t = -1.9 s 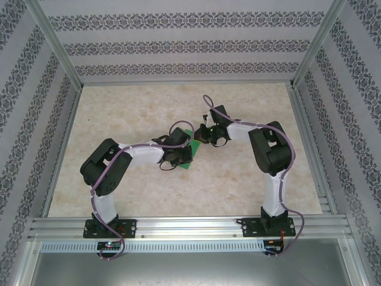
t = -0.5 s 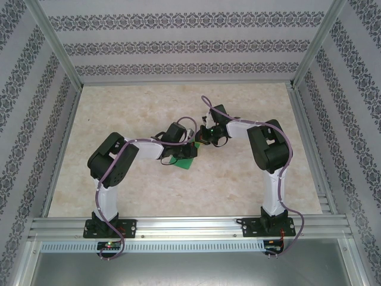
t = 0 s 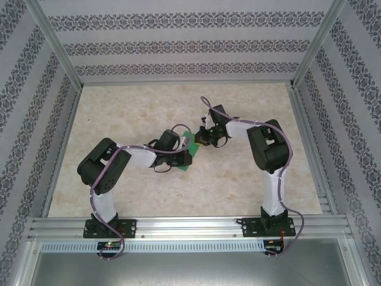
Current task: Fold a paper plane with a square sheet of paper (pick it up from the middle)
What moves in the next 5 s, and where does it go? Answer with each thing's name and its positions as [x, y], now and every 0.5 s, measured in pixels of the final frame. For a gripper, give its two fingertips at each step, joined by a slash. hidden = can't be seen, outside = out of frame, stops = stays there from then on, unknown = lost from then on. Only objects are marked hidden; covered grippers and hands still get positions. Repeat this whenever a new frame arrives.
robot's left gripper: [191, 162]/[192, 162] [189, 168]/[189, 168] [185, 173]/[185, 173] [157, 147]/[167, 143] [136, 152]/[152, 142] [135, 153]/[151, 143] [143, 156]/[158, 146] [166, 166]/[178, 161] [174, 170]/[187, 165] stops
robot's right gripper: [195, 143]/[195, 143] [195, 143]/[195, 143] [195, 142]/[195, 143] [183, 139]/[187, 140] [168, 151]/[171, 151] [171, 160]/[174, 160] [179, 150]/[185, 150] [186, 147]/[192, 148] stops

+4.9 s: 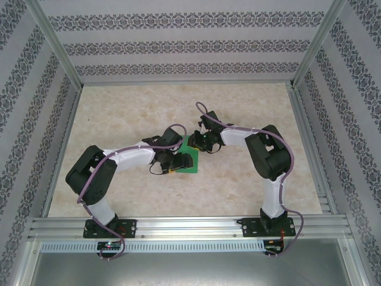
robot's left gripper: [175, 171]/[190, 167] [174, 171]/[189, 167] [173, 171]/[188, 168] [173, 171]/[188, 168] [172, 170]/[185, 167] [173, 170]/[186, 167] [175, 169]/[188, 166] [176, 170]/[189, 166] [179, 167]/[191, 163] stops
robot's right gripper: [188, 146]/[192, 148] [188, 146]/[192, 148] [189, 146]/[192, 148] [190, 146]/[192, 147] [188, 140]/[194, 140] [192, 143]/[198, 143] stops

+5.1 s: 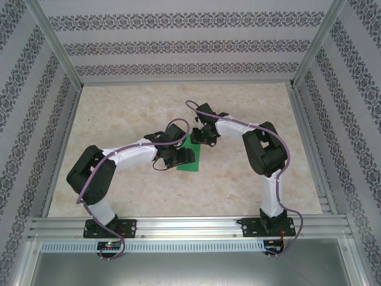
robot's left gripper: [179, 165]/[192, 162] [183, 165]/[195, 161] [186, 161]/[196, 157] [188, 161]/[191, 160] [188, 160]/[188, 160] [188, 160]/[188, 160] [188, 160]/[188, 160] [192, 157]/[193, 157] [193, 161]/[194, 161] stops
robot's right gripper: [194, 142]/[200, 143] [194, 142]/[200, 143] [194, 142]/[199, 143] [194, 145]/[198, 147] [193, 154]/[197, 156] [191, 156]/[194, 157] [192, 158]/[192, 158] [196, 154]/[196, 154] [198, 154]/[198, 154] stops

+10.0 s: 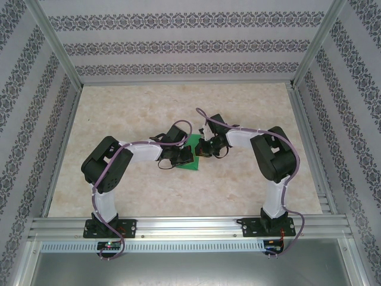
robot's left gripper: [191, 161]/[191, 161] [190, 158]/[192, 158] [187, 158]/[188, 158] [180, 152]/[181, 152] [177, 146]/[178, 146] [184, 153]/[185, 153] stops
robot's right gripper: [195, 155]/[195, 155] [196, 155]/[196, 155] [196, 155]/[196, 155] [196, 155]/[196, 155] [196, 155]/[196, 155] [196, 155]/[196, 155] [192, 152]/[192, 152] [189, 162]/[189, 162] [190, 165]/[190, 165] [192, 167]/[192, 167] [195, 170]/[195, 170]

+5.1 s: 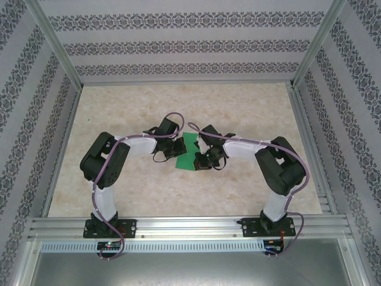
robot's left gripper: [184, 153]/[184, 153] [184, 153]/[184, 153] [184, 153]/[184, 153] [184, 153]/[184, 153] [184, 153]/[184, 153] [184, 153]/[184, 153] [183, 154]/[185, 153] [177, 148]/[183, 145] [179, 154]/[185, 152] [181, 156]/[187, 154] [182, 157]/[187, 154]
robot's right gripper: [196, 169]/[196, 169] [191, 163]/[191, 163] [194, 170]/[194, 170] [198, 172]/[198, 172] [188, 162]/[189, 162] [195, 170]/[195, 170] [194, 154]/[198, 155] [193, 147]/[199, 149] [196, 148]/[197, 148] [197, 149]/[199, 150] [194, 149]/[200, 152]

